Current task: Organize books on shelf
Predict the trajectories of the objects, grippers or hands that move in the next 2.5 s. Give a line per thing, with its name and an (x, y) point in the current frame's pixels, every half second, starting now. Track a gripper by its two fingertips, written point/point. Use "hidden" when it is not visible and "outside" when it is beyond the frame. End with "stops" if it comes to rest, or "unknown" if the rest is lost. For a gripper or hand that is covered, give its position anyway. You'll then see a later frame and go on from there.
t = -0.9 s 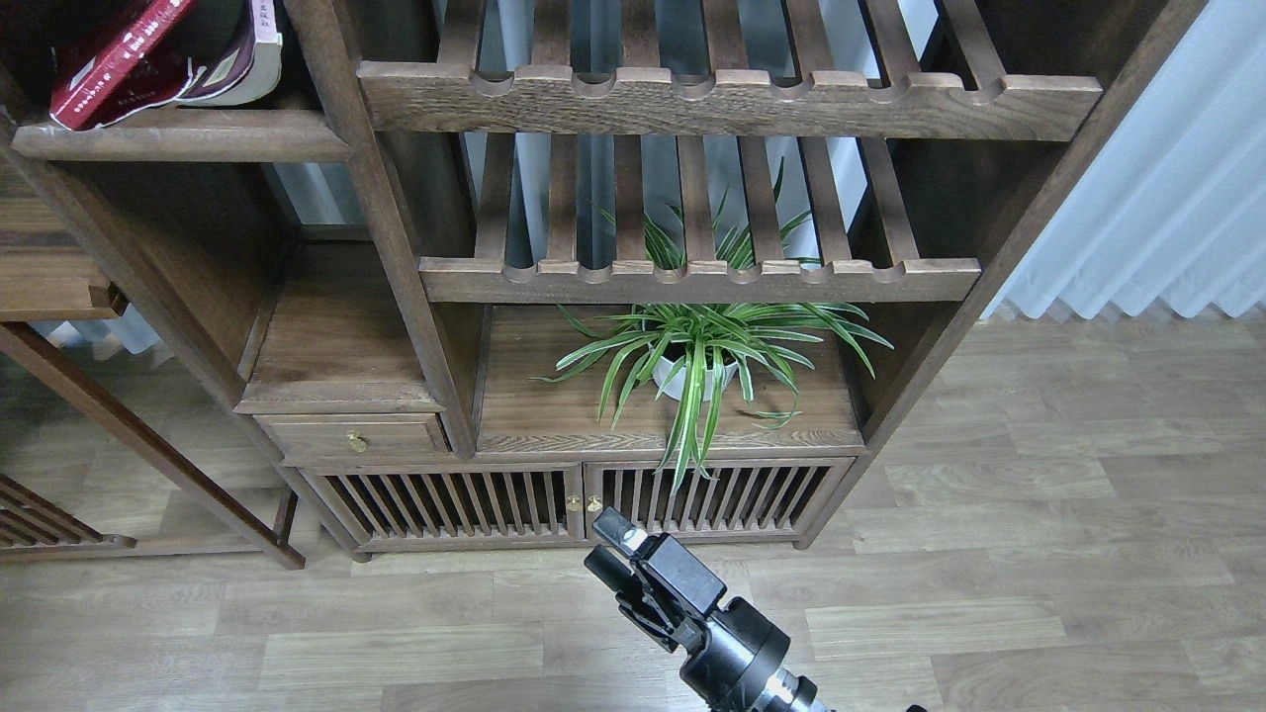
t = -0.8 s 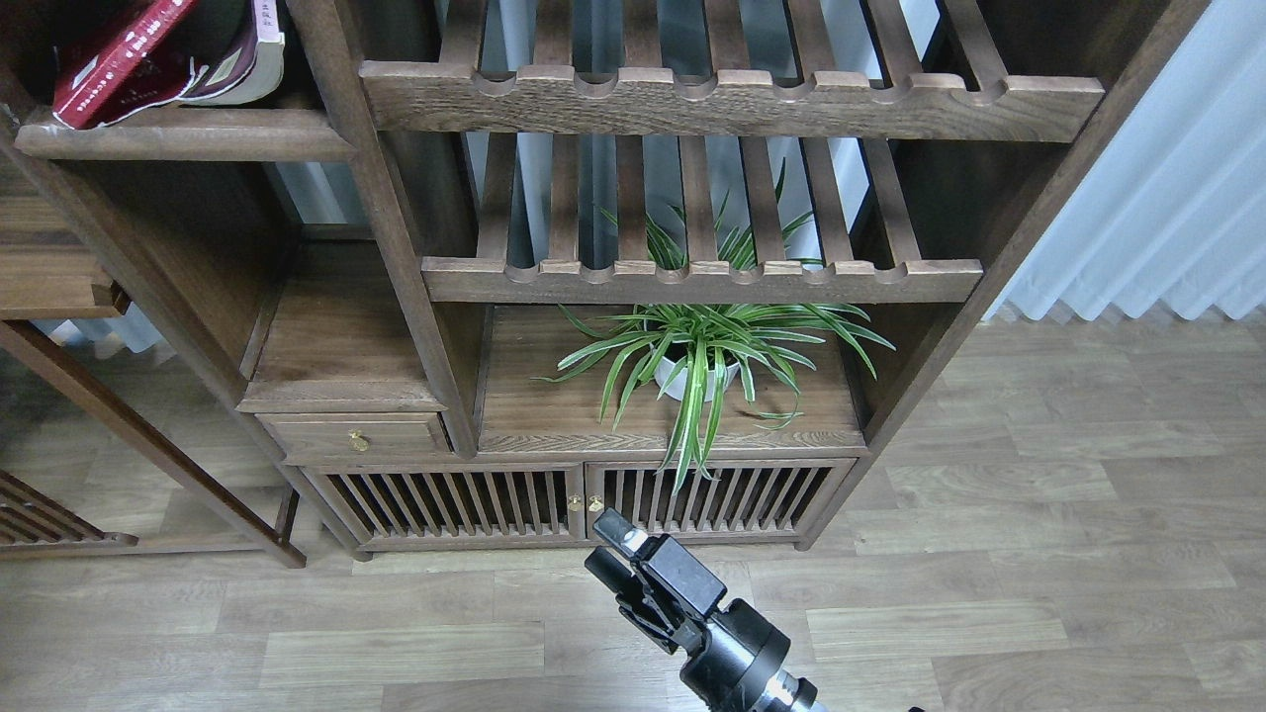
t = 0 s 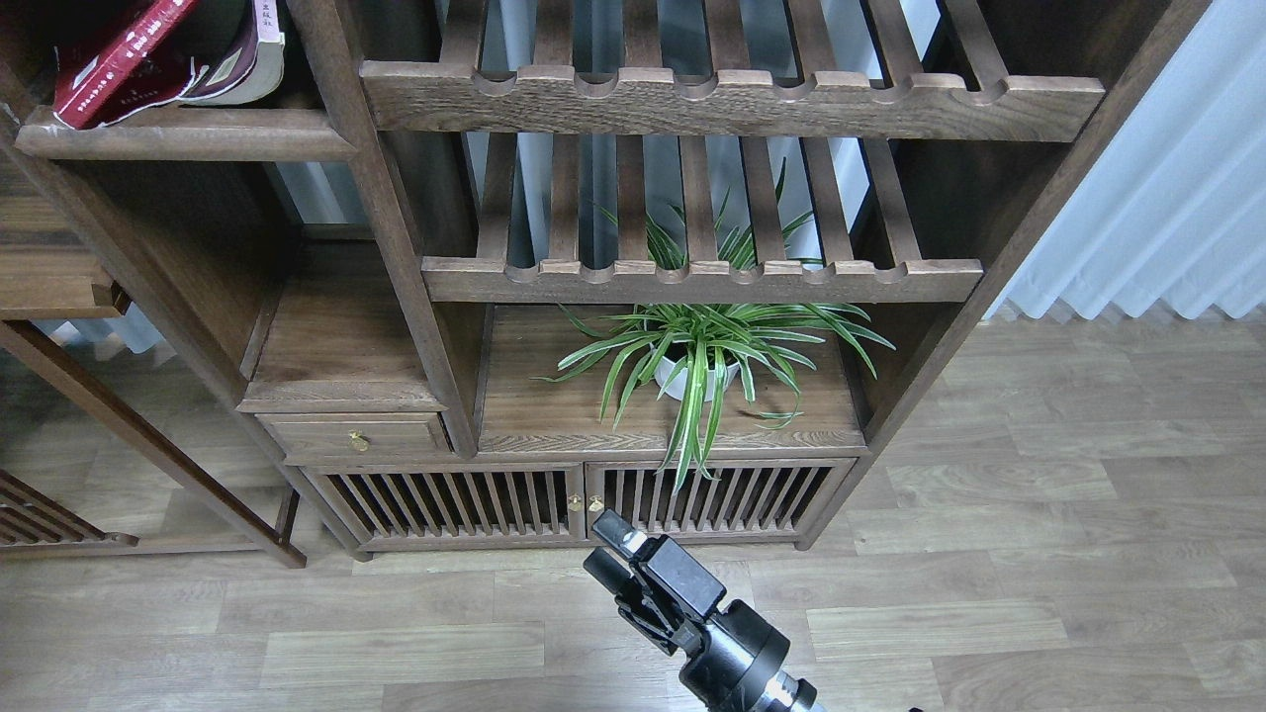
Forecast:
white book: hidden (110, 8) (85, 19) (103, 34) stops
robot's left gripper: outside outside outside outside outside/(154, 22) (217, 219)/(260, 264)
robot's right gripper: (619, 502)/(552, 576) (618, 505)/(550, 580) (620, 504)/(552, 578) (624, 498)/(556, 571) (649, 426)/(578, 495) (654, 417)/(583, 484)

